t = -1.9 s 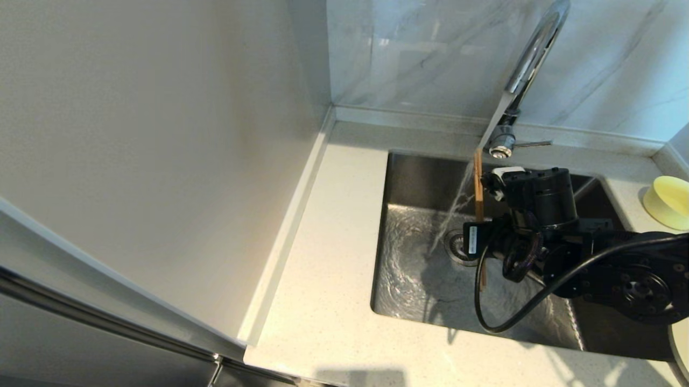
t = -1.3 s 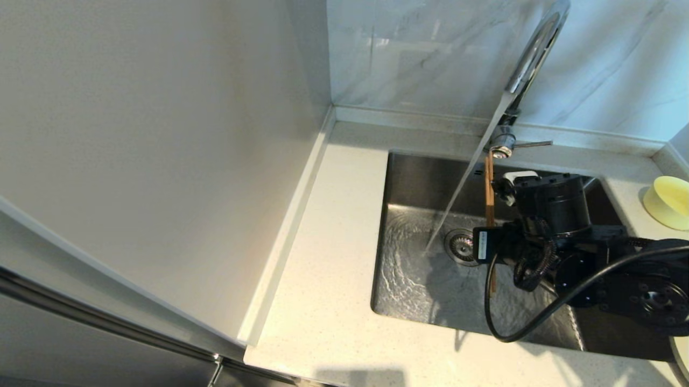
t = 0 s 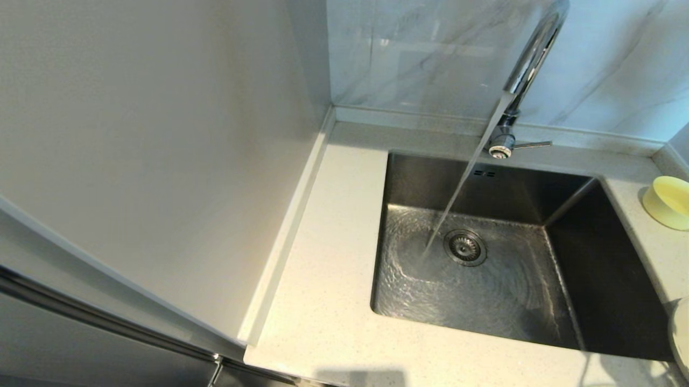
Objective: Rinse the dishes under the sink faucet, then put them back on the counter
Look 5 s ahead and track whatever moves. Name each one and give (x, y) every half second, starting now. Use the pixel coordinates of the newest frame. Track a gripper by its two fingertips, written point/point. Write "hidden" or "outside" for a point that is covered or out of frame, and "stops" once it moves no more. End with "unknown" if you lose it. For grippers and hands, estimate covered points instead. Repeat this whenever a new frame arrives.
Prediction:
brown wooden chopsticks: hidden hidden hidden hidden (687, 99) (683, 114) (678, 138) (674, 156) (669, 170) (663, 178) (662, 177)
robot's right gripper: outside outside outside outside outside outside outside outside outside (674, 203)/outside (669, 188)/outside

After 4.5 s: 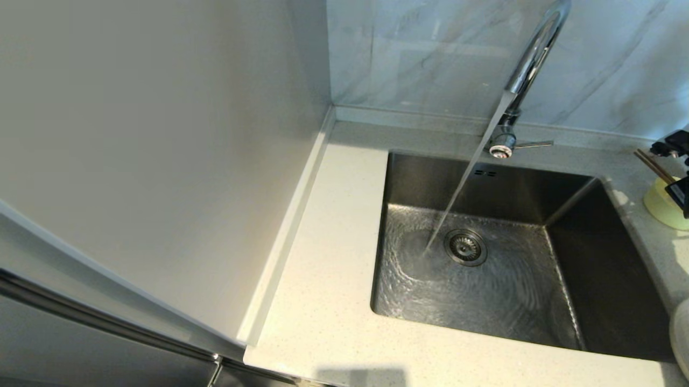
white plate: (681, 335) (681, 335) (681, 335) (681, 335) (681, 335) (681, 335) (681, 335) (681, 335) (681, 335) (675, 331) (666, 310)
robot's right gripper: (676, 203)/outside (669, 191)/outside (680, 156)/outside outside (676, 382)/outside (649, 352)/outside (651, 347)/outside (681, 359)/(684, 359) (675, 367)/(678, 367) (663, 363)/(666, 362) (646, 328)/(649, 328)

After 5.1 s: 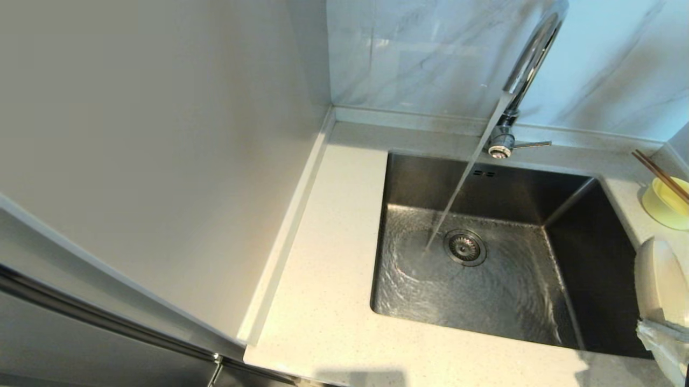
white plate: (664, 306) (593, 260) (508, 240) (483, 215) (482, 209) (492, 208) (492, 208) (490, 208) (514, 224) (578, 202) (637, 155)
robot's right gripper: (641, 323)/(644, 322) (581, 273)/(583, 272) (497, 258)/(498, 257) (459, 226)/(461, 225) (447, 216)/(449, 215) (454, 213)/(456, 213) (465, 206)/(467, 206) (457, 207)/(459, 206) (459, 220)/(461, 220) (542, 190)/(544, 190) (626, 161)/(627, 163)

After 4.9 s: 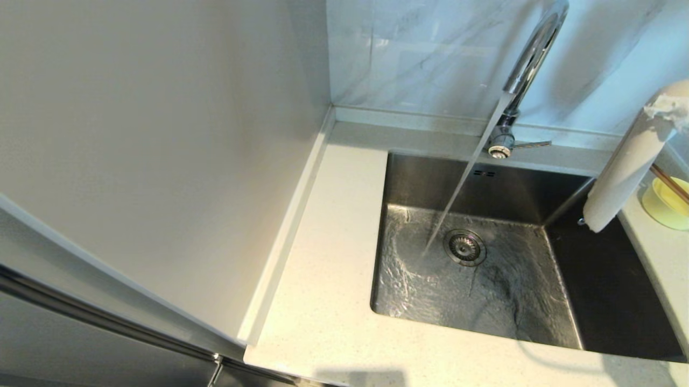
white plate: (635, 159) (642, 145) (648, 131) (603, 233) (648, 207) (685, 223) (679, 292) (681, 318) (681, 326) stops
robot's right gripper: (644, 114)/(645, 116) (603, 240)/(605, 241) outside (607, 190)/(607, 192) (654, 185)/(656, 185) (684, 252)/(687, 251) (683, 330)/(686, 330) (674, 346)/(676, 346) (682, 334)/(685, 334) (661, 314)/outside (658, 240)/outside

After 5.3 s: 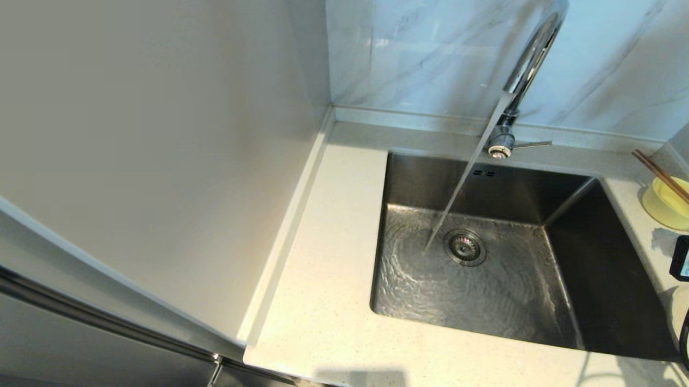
robot's right gripper: (659, 235)/outside (619, 199)/(621, 199) (554, 181)/(555, 181) (528, 158)/(529, 158) (557, 144)/(558, 144) (590, 136)/(591, 136) (578, 152)/(579, 152) (548, 147)/(549, 147) (547, 133)/(548, 133) (557, 143)/(559, 144) (546, 144)/(547, 144)

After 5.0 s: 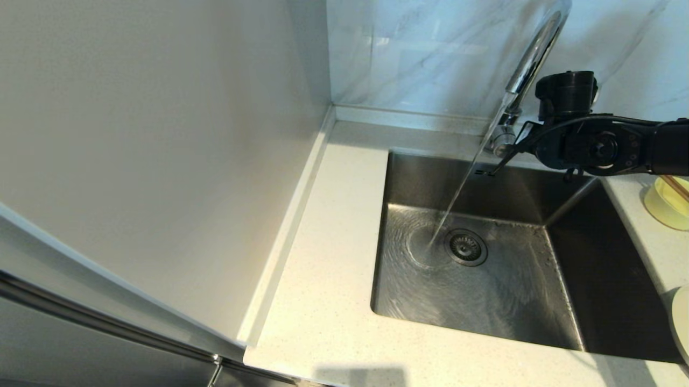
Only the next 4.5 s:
robot's right gripper: (546, 144)/(547, 144) (546, 135)/(547, 135) (586, 137)/(587, 138) (676, 209)/(678, 209) outside outside outside outside stops

